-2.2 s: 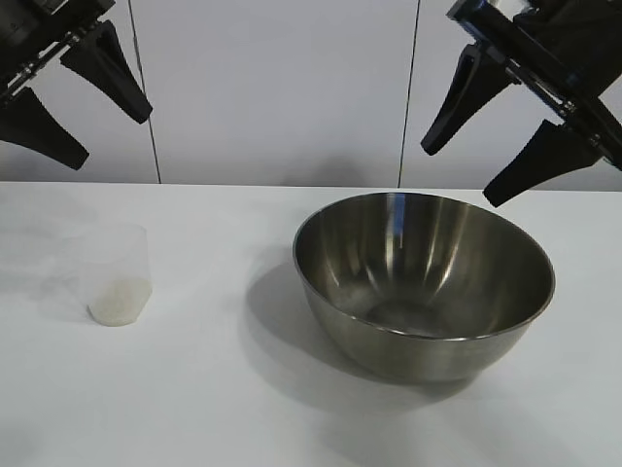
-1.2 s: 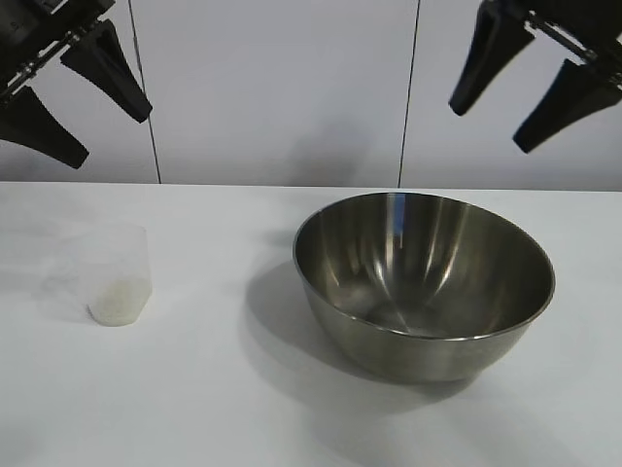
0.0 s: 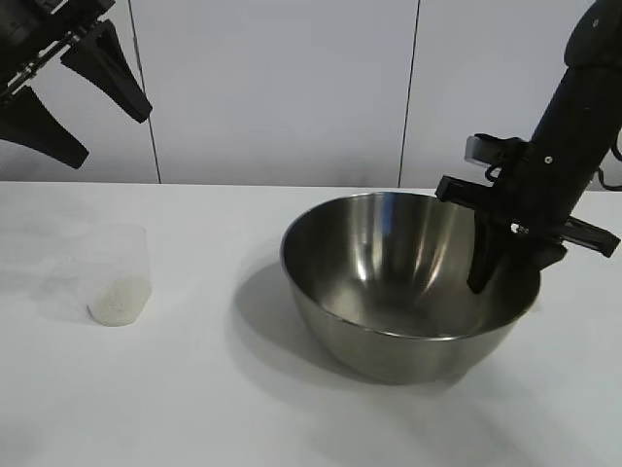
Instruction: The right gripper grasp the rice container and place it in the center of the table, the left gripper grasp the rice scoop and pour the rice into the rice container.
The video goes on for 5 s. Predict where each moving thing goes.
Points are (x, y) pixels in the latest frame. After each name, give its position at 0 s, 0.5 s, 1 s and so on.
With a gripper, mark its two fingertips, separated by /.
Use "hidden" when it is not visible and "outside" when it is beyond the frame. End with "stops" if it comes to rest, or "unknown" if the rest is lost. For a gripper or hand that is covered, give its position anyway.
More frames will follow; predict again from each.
stainless steel bowl: (410, 286) (343, 254) (290, 234) (283, 254) (277, 270) stops
right gripper: (474, 288)/(502, 290) (427, 263)/(447, 263) (387, 244)/(408, 243) (374, 241)/(417, 244) (374, 211)/(434, 216) (408, 118)/(467, 121) outside outside outside outside outside

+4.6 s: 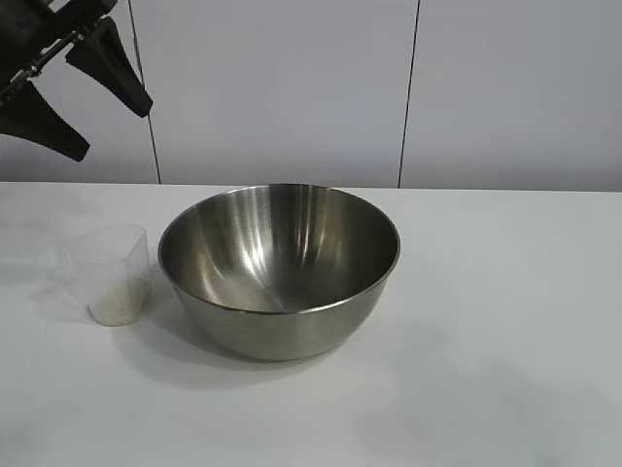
left gripper: (147, 111)/(84, 155) (147, 111)/(84, 154) (147, 109)/(84, 153) (118, 66)/(54, 97) outside outside outside outside (2, 233)/(13, 243) (4, 301)/(25, 310) (10, 299)/(37, 312)

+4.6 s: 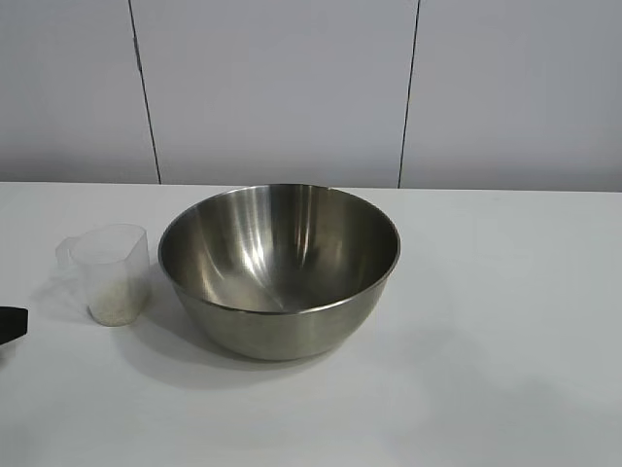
clear plastic measuring cup: (110, 273) (110, 273) (110, 273) (110, 273) (110, 273) (112, 273) (115, 273) (117, 273) (116, 273) (103, 270) (95, 249)
left gripper: (5, 310)/(26, 320) (11, 298)/(38, 311) (17, 285)/(50, 301) (22, 273)/(60, 292) (30, 255)/(68, 272) (43, 242)/(81, 257) (49, 239)/(86, 254) (55, 254)/(92, 267) (60, 251)/(92, 262) (69, 247)/(82, 252) (65, 233)/(73, 237)

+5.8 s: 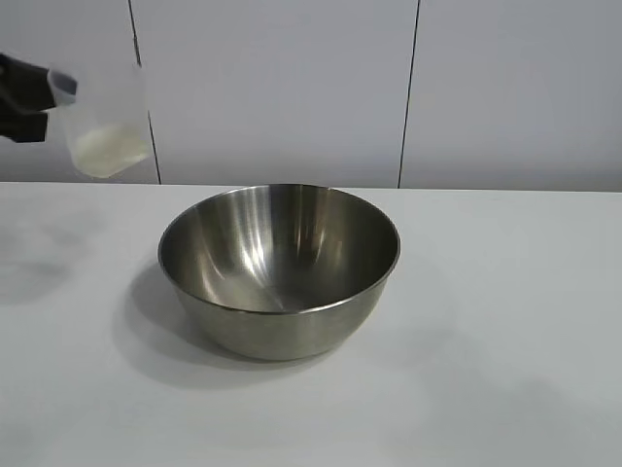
clear plastic measuring cup: (103, 119) (161, 142) (219, 166) (237, 184) (223, 150) (188, 118) (141, 113) (96, 139) (69, 219) (72, 273) (73, 279)
left gripper: (69, 84)/(76, 89) (131, 105)/(137, 111) (194, 127)/(199, 134) (225, 156)/(229, 163) (206, 121)/(211, 127) (160, 90)/(166, 97) (109, 98)/(116, 105) (59, 131)/(66, 138) (28, 207)/(36, 212) (35, 257)/(42, 262) (33, 261)/(42, 267)

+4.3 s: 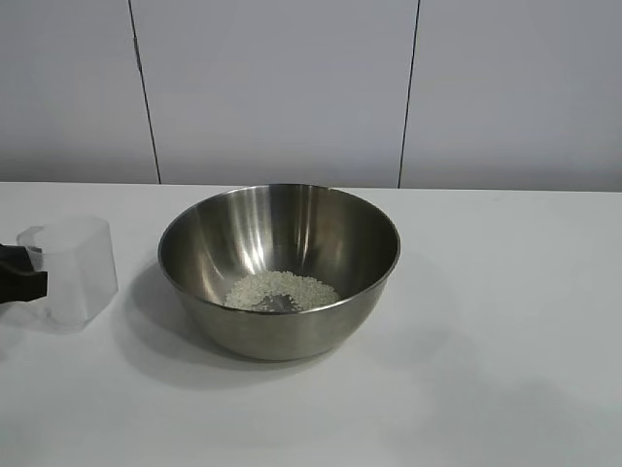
clear plastic measuring cup: (72, 270) (72, 277) (73, 283) stops
left gripper: (35, 255)/(43, 260) (34, 260)/(42, 265) (32, 264)/(41, 270) (9, 305)/(12, 314) outside outside outside outside outside outside outside

